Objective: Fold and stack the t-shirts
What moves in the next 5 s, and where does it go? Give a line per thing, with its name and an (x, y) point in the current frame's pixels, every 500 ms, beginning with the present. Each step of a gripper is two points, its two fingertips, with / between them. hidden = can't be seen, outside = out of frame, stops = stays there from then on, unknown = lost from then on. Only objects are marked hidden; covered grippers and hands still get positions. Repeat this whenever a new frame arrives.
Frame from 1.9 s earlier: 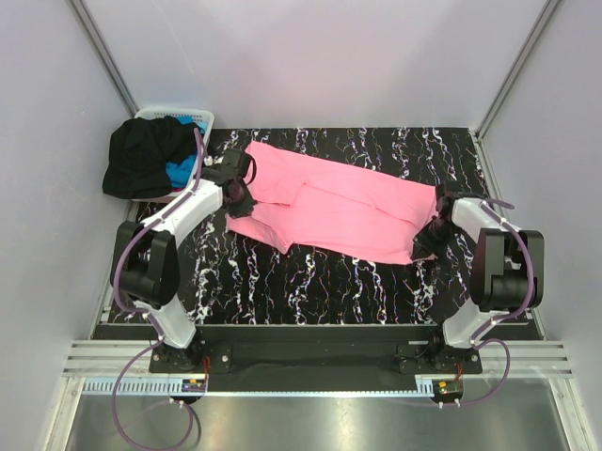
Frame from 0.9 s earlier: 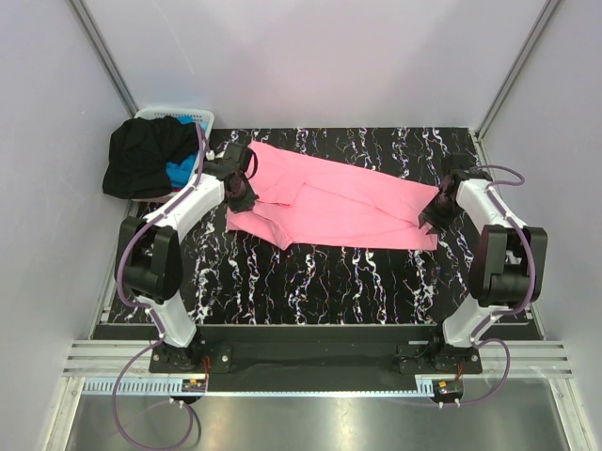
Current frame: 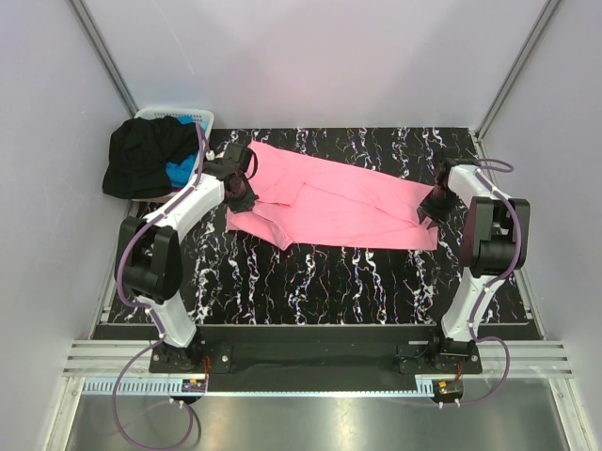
pink t-shirt: (329, 202) (329, 202) (329, 202) (329, 202) (330, 199) (333, 195) (332, 190) stops
robot's left gripper: (248, 208)/(248, 208) (248, 208)/(248, 208) (248, 208)/(248, 208) (241, 208)/(241, 208) (245, 176)/(245, 176) (252, 160)/(252, 160) (245, 147)/(245, 147) (252, 157)/(252, 157) (251, 159)/(254, 158) (242, 170)/(265, 155) (244, 189)/(269, 175)
robot's right gripper: (422, 223)/(428, 227) (428, 227)/(433, 231) (424, 229)/(424, 229) (432, 225)/(432, 225) (434, 229)/(434, 229) (435, 229)/(435, 229) (435, 218)/(435, 218) (441, 204)/(441, 204) (434, 203)/(442, 209) (428, 191)/(435, 197) (407, 196)/(412, 200)

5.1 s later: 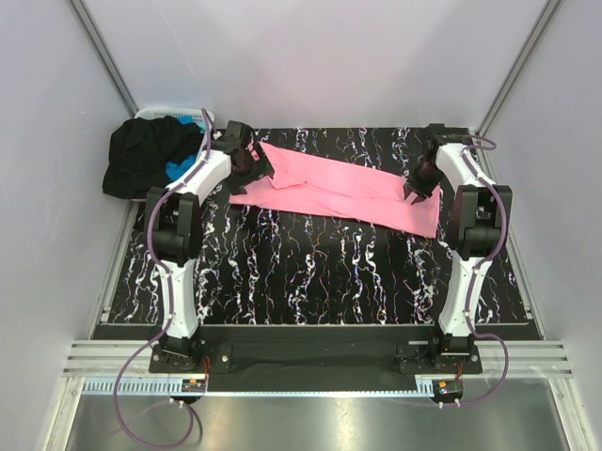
pink t-shirt: (333, 190) (333, 190) (334, 191) (332, 199) (330, 211) (329, 218) stops
robot's left gripper: (246, 191)/(270, 177) (245, 193)/(269, 179) (239, 207)/(264, 195) (232, 227)/(257, 216) (224, 250)/(251, 239) (227, 221)/(255, 208) (257, 233)/(272, 225) (270, 226)/(282, 219) (271, 226)/(279, 222) (274, 219)/(274, 219) (280, 195)/(280, 195)
robot's right gripper: (407, 199)/(412, 203) (394, 209)/(398, 211) (396, 217)/(399, 219) (399, 226)/(400, 226) (401, 243)/(402, 243) (404, 235)/(405, 235) (405, 224)/(406, 224) stops

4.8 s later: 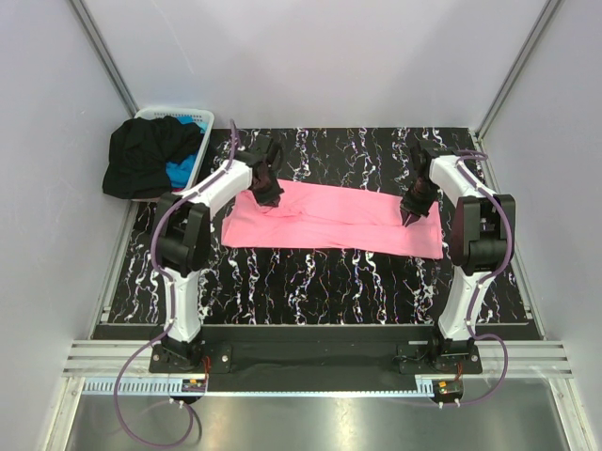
pink t-shirt: (329, 218) (330, 217) (330, 217) (330, 217) (330, 217) (330, 217) (326, 218) (321, 222) (316, 224) stops
robot's left gripper: (276, 205)/(276, 205) (288, 185)/(288, 185) (276, 193)/(299, 187) (269, 183)/(293, 175) (257, 212)/(281, 202) (254, 220)/(277, 211) (249, 216)/(271, 207) (250, 200)/(272, 189) (269, 179)/(291, 167) (270, 171)/(292, 160) (266, 186)/(290, 174)
robot's right gripper: (406, 224)/(406, 225) (405, 227)/(406, 227) (405, 225)/(405, 225) (405, 224)/(405, 225) (405, 206)/(418, 211) (399, 222)/(409, 226) (393, 224)/(402, 227) (378, 242)/(388, 245) (348, 268)/(358, 270) (353, 238)/(364, 240) (345, 197)/(358, 199)

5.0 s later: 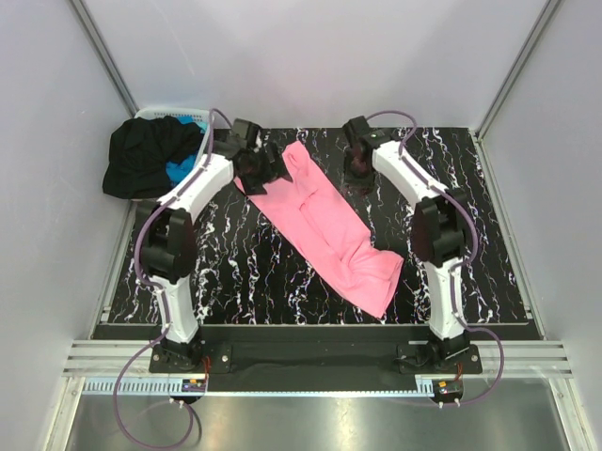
robot's left gripper: (267, 192)/(292, 180) (281, 217)/(306, 209) (274, 212)/(299, 205) (272, 209)/(297, 203) (281, 182)/(304, 172) (286, 179)/(309, 170) (264, 155)/(291, 145) (272, 241)/(299, 234) (279, 251)/(307, 246) (273, 273)/(301, 270) (274, 278)/(302, 281)
robot's right gripper: (346, 194)/(358, 195) (335, 206)/(347, 206) (340, 236)/(353, 236) (336, 237)/(350, 237) (319, 236)/(332, 237) (317, 229)/(330, 229) (332, 201)/(346, 201) (337, 206)/(348, 209) (331, 213)/(343, 215) (333, 212)/(344, 214) (339, 208)/(350, 211)

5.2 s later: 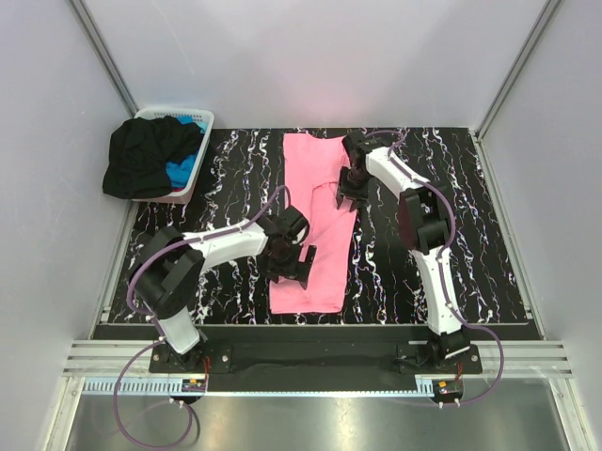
pink t-shirt: (316, 222) (318, 224) (319, 225) (319, 225) (319, 226) (321, 229) (322, 232) stops
robot's left gripper: (278, 281)/(306, 287) (285, 281)/(312, 288) (289, 248)/(318, 252) (264, 246)/(293, 241) (260, 245)/(289, 239) (257, 245)/(286, 238) (257, 246)/(286, 239) (255, 269)/(284, 261) (266, 307)/(293, 296) (275, 322)/(302, 310) (289, 317)/(312, 306)
robot's right gripper: (340, 208)/(351, 211) (338, 212)/(350, 213) (343, 201)/(357, 203) (337, 274)/(346, 273) (336, 283)/(340, 282) (337, 285)/(341, 285) (344, 293)/(349, 293) (345, 281)/(357, 281) (352, 303)/(366, 305) (347, 310)/(361, 313) (353, 319)/(366, 323)

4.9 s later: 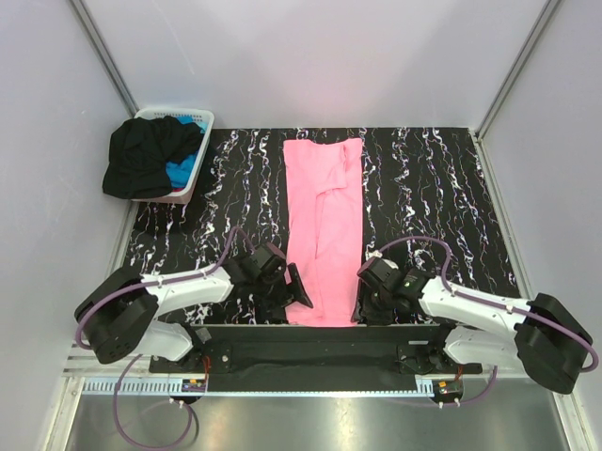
pink t-shirt: (324, 233) (324, 233) (324, 233) (324, 233) (324, 233) (324, 233) (325, 232) (324, 223) (324, 208) (325, 200) (325, 195)
robot's left gripper: (288, 317)/(311, 305) (280, 320)/(304, 307) (278, 320)/(298, 310) (286, 316)/(292, 313) (289, 314)/(290, 314) (292, 309)/(293, 309) (292, 311)/(292, 311) (296, 290)/(296, 290) (289, 249)/(289, 249) (301, 206)/(301, 206) (279, 199)/(296, 194)
robot's right gripper: (353, 319)/(366, 322) (349, 319)/(362, 323) (342, 315)/(354, 319) (340, 313)/(351, 317) (354, 318)/(354, 318) (356, 317)/(356, 317) (358, 312)/(358, 312) (353, 291)/(353, 291) (354, 250)/(354, 250) (356, 209)/(356, 209) (351, 188)/(355, 189)

